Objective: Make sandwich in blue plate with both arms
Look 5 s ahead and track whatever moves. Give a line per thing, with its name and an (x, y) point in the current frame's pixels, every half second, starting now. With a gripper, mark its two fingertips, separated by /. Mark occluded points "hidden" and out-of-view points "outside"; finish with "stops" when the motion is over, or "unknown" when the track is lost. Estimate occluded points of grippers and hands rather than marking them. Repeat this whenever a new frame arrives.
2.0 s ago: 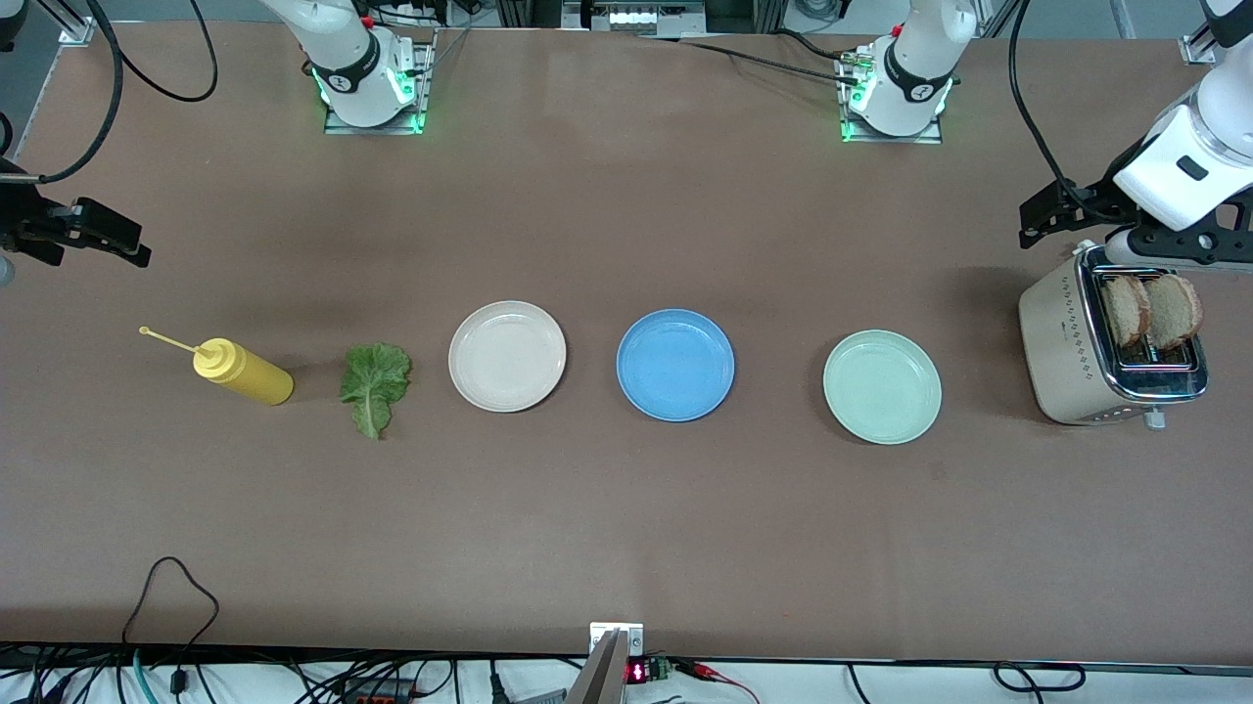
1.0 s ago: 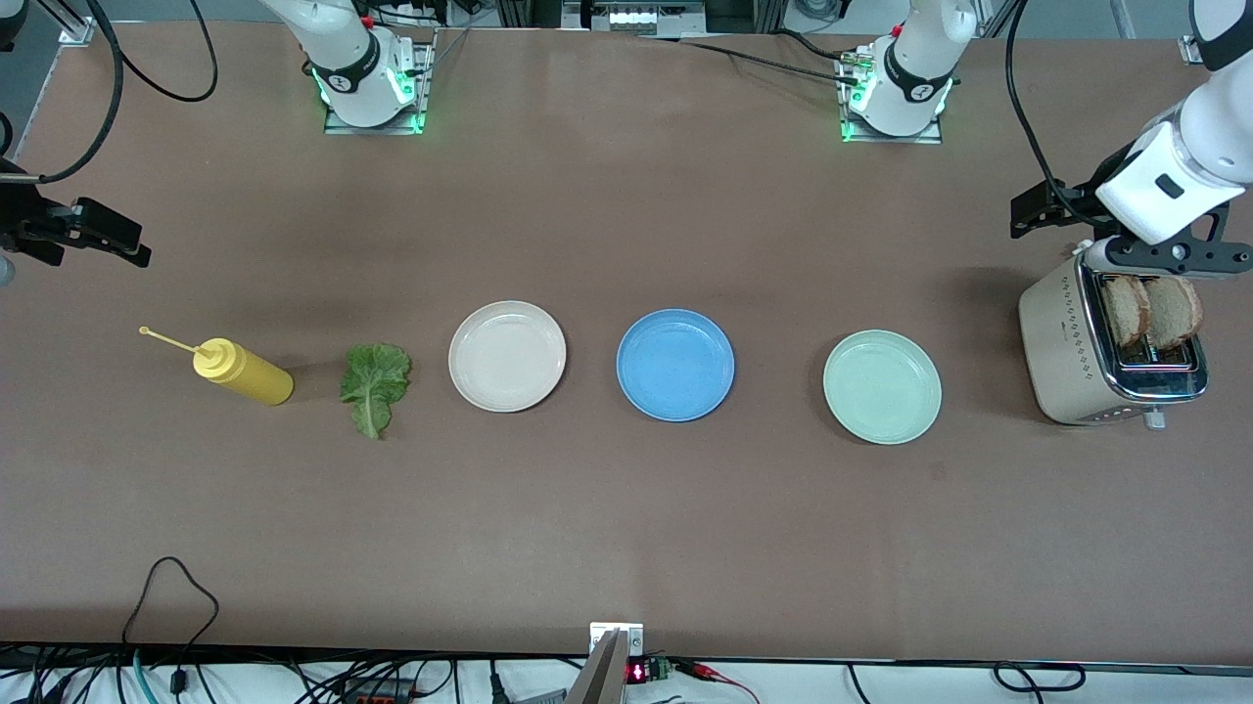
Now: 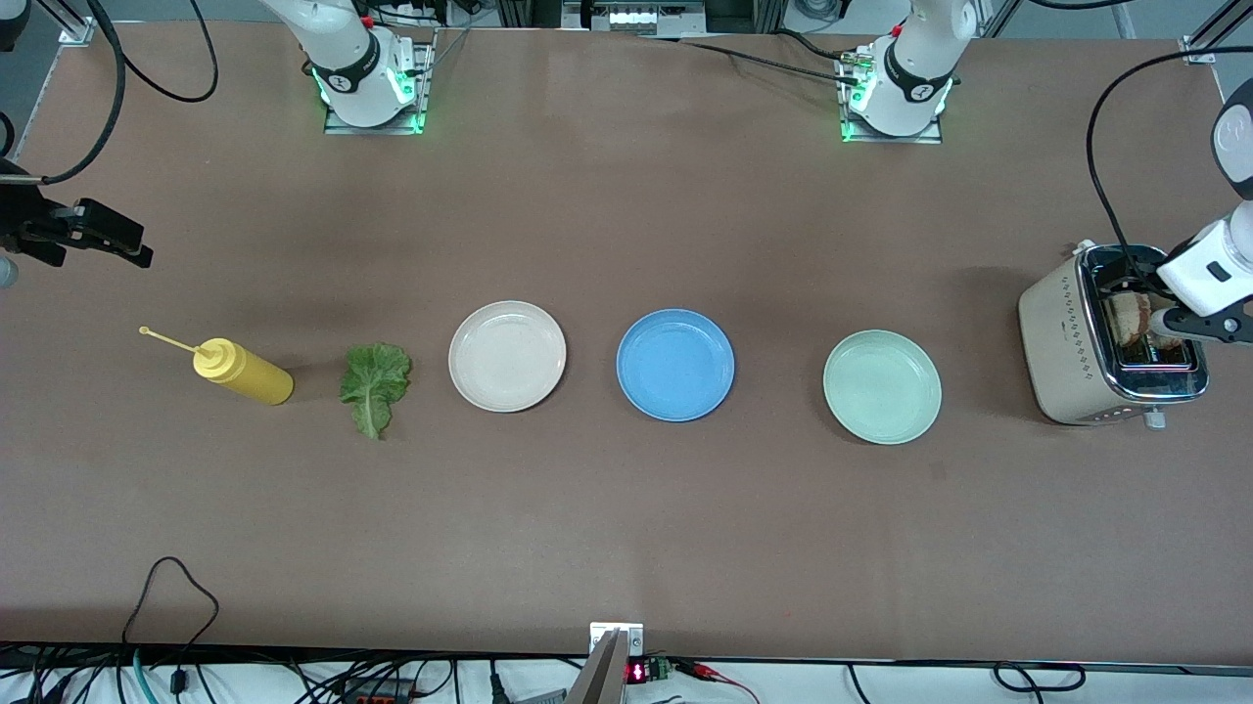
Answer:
bread slice: (1122, 313) (1122, 313) (1125, 308) (1134, 295) (1143, 282) (972, 293) (809, 262) (732, 293) (703, 333) (692, 355) (672, 358)
robot's left gripper: (1103, 293)/(1176, 303) (1109, 297)/(1176, 306) (1114, 299)/(1140, 302) (1135, 299)/(1142, 299) (1170, 254)/(1179, 255) (998, 270)/(1003, 272) (823, 245)/(828, 247) (749, 282)/(753, 283) (722, 330)/(724, 332) (720, 347)/(721, 350) (700, 350)/(701, 352)
robot's right gripper: (64, 259)/(144, 260) (69, 261)/(149, 262) (70, 262)/(150, 263) (71, 262)/(151, 263) (74, 264)/(154, 265) (153, 297)/(226, 292) (247, 356)/(310, 348) (304, 395)/(359, 386) (345, 421)/(393, 412) (366, 421)/(374, 419) (364, 419)/(365, 418)

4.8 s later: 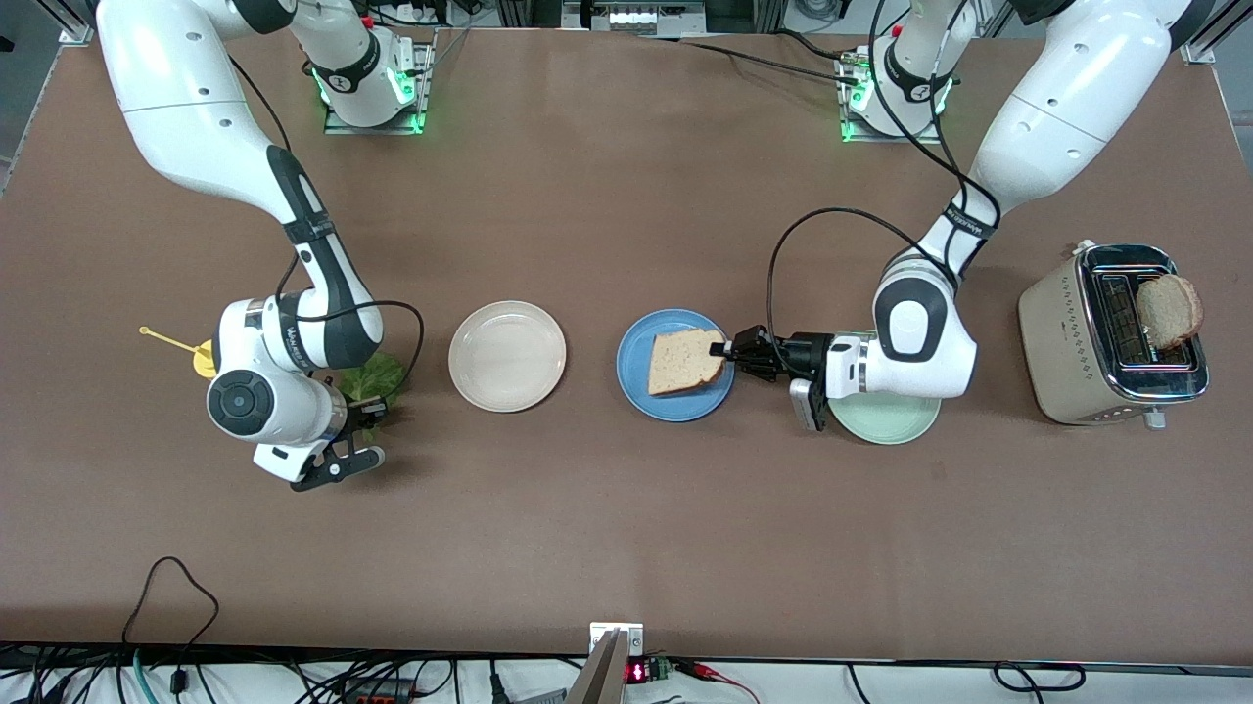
bread slice: (685, 362) (658, 354) (662, 358) stops
green lettuce leaf: (370, 385) (380, 366) (456, 355) hidden hidden (662, 352) stops
robot's left gripper: (711, 350)/(712, 353) (682, 343)/(685, 348) (698, 339)/(714, 368) (762, 318)/(782, 363) (869, 308)/(893, 361) (949, 291)/(993, 344) (1007, 284)/(1076, 324) (1028, 298)/(1104, 315) (1020, 258)/(1099, 262) (1013, 247)/(1092, 252) (1018, 247)/(1097, 251)
robot's right gripper: (362, 425)/(364, 424) (395, 400)/(396, 399) (482, 376)/(483, 374) (554, 372)/(556, 370) (652, 377)/(653, 375) (679, 361)/(680, 360) (669, 377)/(684, 350) (599, 418)/(637, 372) (391, 438)/(452, 393) (231, 408)/(294, 355) (116, 386)/(159, 320)

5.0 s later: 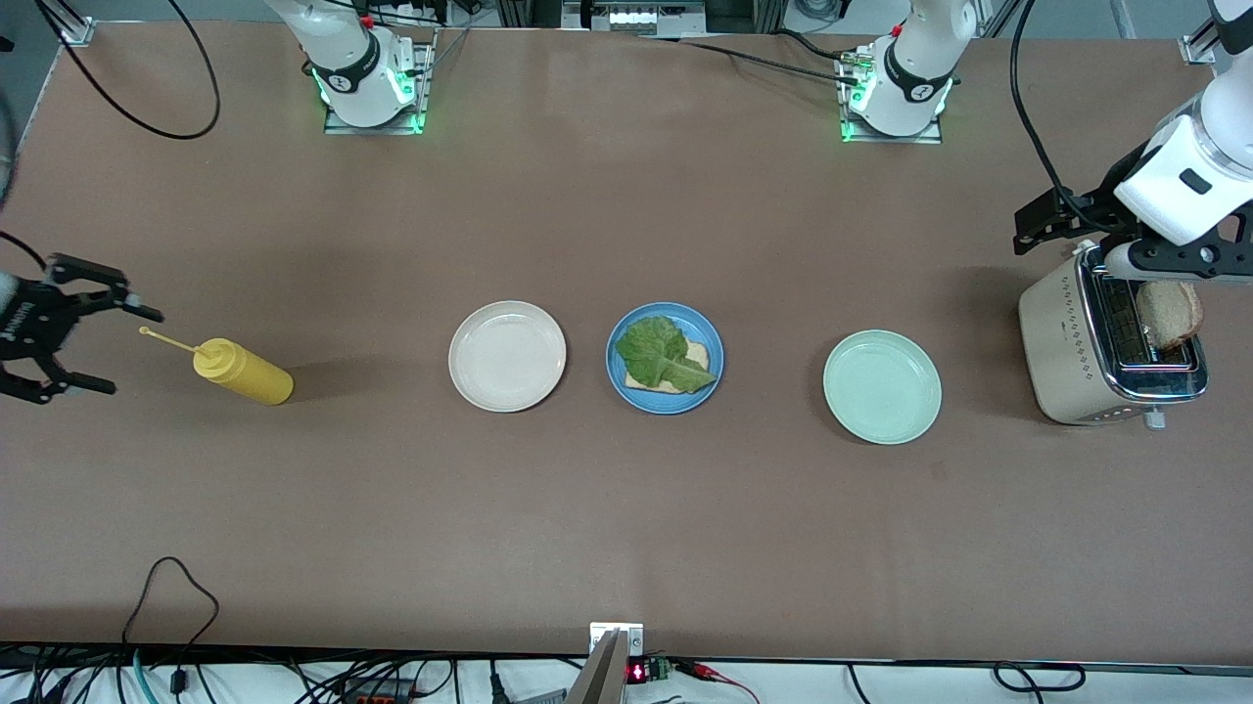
yellow squeeze bottle: (243, 370) (243, 370) (243, 370) (243, 370) (243, 370) (244, 371) (250, 378) (295, 393) (351, 407) (423, 409) (489, 403)
robot's right gripper: (120, 386)/(164, 321) (102, 368)/(125, 303) (130, 364)/(148, 305) (194, 371)/(209, 319) (224, 396)/(241, 345) (244, 404)/(261, 353) (267, 399)/(276, 366) (302, 417)/(307, 385) (373, 433)/(376, 398) (411, 434)/(414, 403) (483, 420)/(485, 391)

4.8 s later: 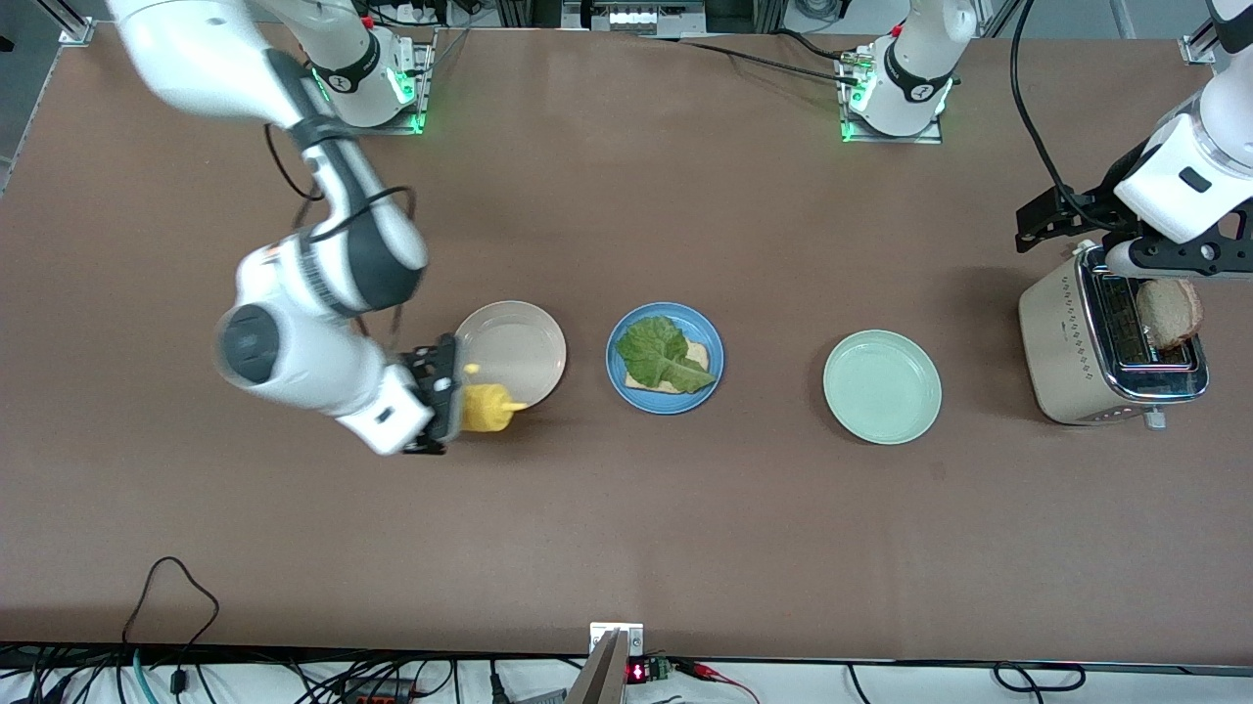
yellow squeeze bottle: (480, 407) (509, 395) (539, 382) (569, 370) (535, 378) (500, 387) (443, 394) (349, 396) (332, 397) (339, 393) (347, 389)
robot's left gripper: (1020, 245)/(1100, 248) (1020, 245)/(1100, 248) (1020, 245)/(1100, 248) (1020, 245)/(1100, 248) (1020, 245)/(1100, 248) (1018, 233)/(1096, 235) (1069, 264)/(1143, 264) (1147, 303)/(1217, 312) (1154, 316)/(1216, 328) (1163, 295)/(1188, 300) (1168, 300)/(1176, 302)
robot's right gripper: (453, 429)/(456, 399) (513, 409)/(513, 382) (547, 398)/(545, 373) (561, 392)/(558, 369) (557, 396)/(555, 373) (501, 423)/(505, 396) (406, 416)/(411, 384) (358, 413)/(361, 382) (353, 414)/(355, 386) (366, 406)/(368, 379) (369, 405)/(371, 377)

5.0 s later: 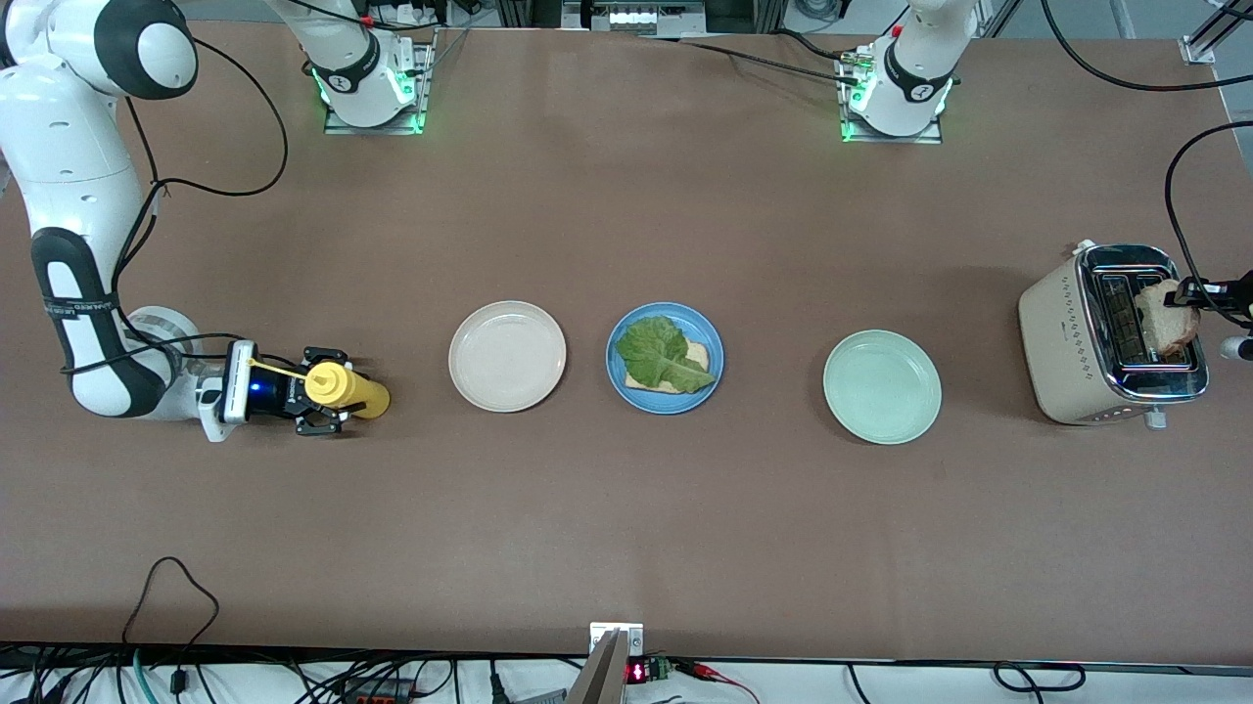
bread slice: (1165, 317) (1127, 322) (1088, 326) (980, 324) (814, 316) (741, 339) (688, 370) (669, 355) (661, 352) (661, 359) (664, 362)
robot's left gripper: (1168, 299)/(1177, 301) (1209, 281)/(1220, 284) (1167, 284)/(1177, 289) (982, 298)/(988, 301) (823, 284)/(827, 288) (755, 345)/(758, 347) (710, 349)/(712, 351) (694, 333)/(696, 335) (683, 331)/(684, 334) (689, 323)/(700, 347) (728, 299)/(756, 332)
robot's right gripper: (369, 405)/(371, 377) (347, 420)/(352, 367) (293, 408)/(299, 356) (199, 404)/(208, 346) (125, 396)/(154, 334) (113, 364)/(175, 319) (142, 305)/(217, 286) (129, 272)/(208, 257) (113, 273)/(192, 260) (97, 273)/(181, 261) (87, 254)/(173, 245)

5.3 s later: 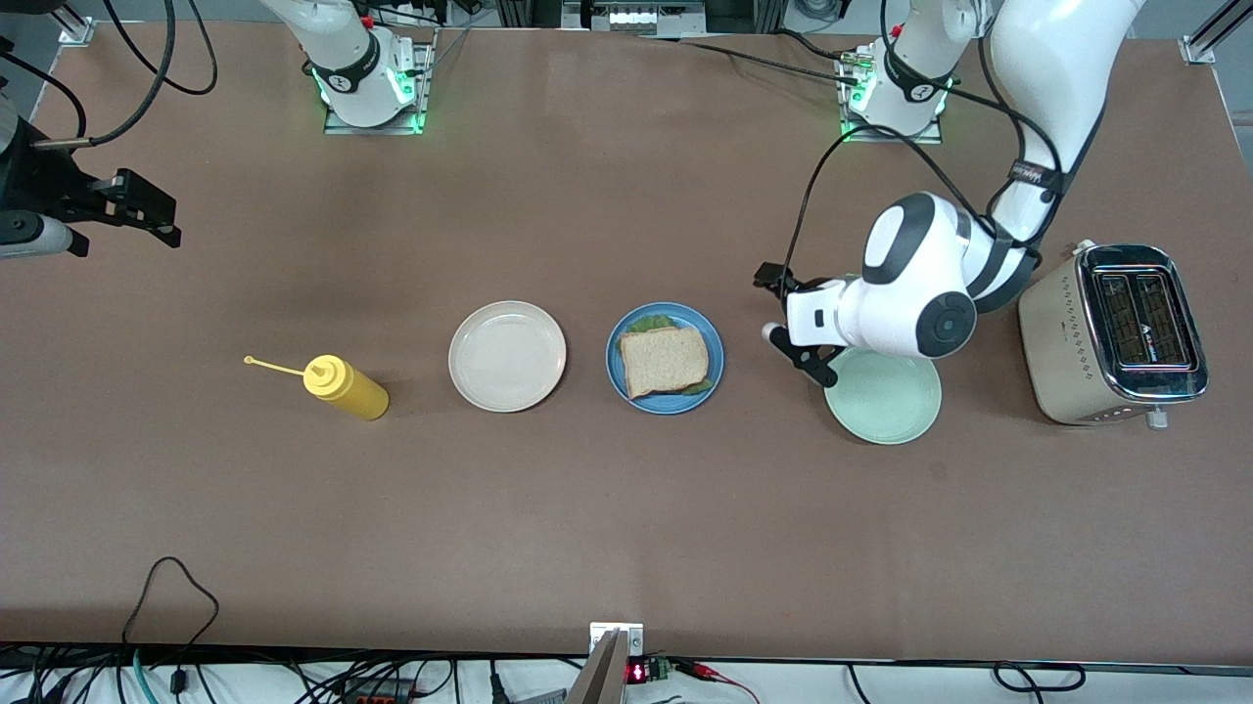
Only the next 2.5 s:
robot's left gripper: (760, 280)/(798, 313) (836, 264)/(889, 298) (927, 256)/(1000, 277) (1007, 218)/(1086, 224) (1012, 212)/(1095, 222) (1015, 213)/(1099, 223)

